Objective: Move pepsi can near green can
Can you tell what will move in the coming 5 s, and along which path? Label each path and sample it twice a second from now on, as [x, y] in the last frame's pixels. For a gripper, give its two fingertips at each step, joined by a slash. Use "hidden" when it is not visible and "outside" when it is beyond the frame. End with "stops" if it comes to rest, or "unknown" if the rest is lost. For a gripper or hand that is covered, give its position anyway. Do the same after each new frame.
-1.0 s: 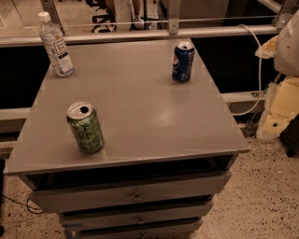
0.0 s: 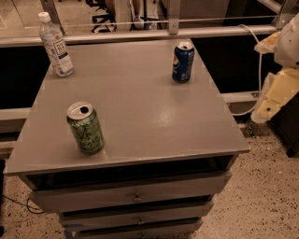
blue Pepsi can: [183, 62] [183, 62] [183, 62] [183, 62] [183, 62] [183, 62] [183, 62] [184, 62] [183, 62] [168, 78] [152, 95]
robot gripper: [256, 119]/[255, 48] [242, 102]/[247, 42] [228, 85]/[240, 35] [213, 72]/[229, 32] [198, 70]/[214, 36] [183, 67]/[198, 39] [175, 63]/[190, 44] [178, 61]/[189, 46] [179, 62]/[190, 44] [164, 79]/[173, 57] [148, 97]/[155, 70]

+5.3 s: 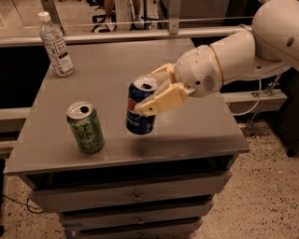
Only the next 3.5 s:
blue Pepsi can: [142, 105] [129, 109] [119, 116] [114, 118] [111, 120] [109, 121] stops
robot gripper: [138, 109]/[143, 79] [124, 115]/[131, 84] [112, 121]/[120, 91] [108, 123]/[114, 94] [105, 125]/[111, 96] [107, 133]/[108, 93] [119, 145]/[111, 84] [149, 129]/[138, 73]

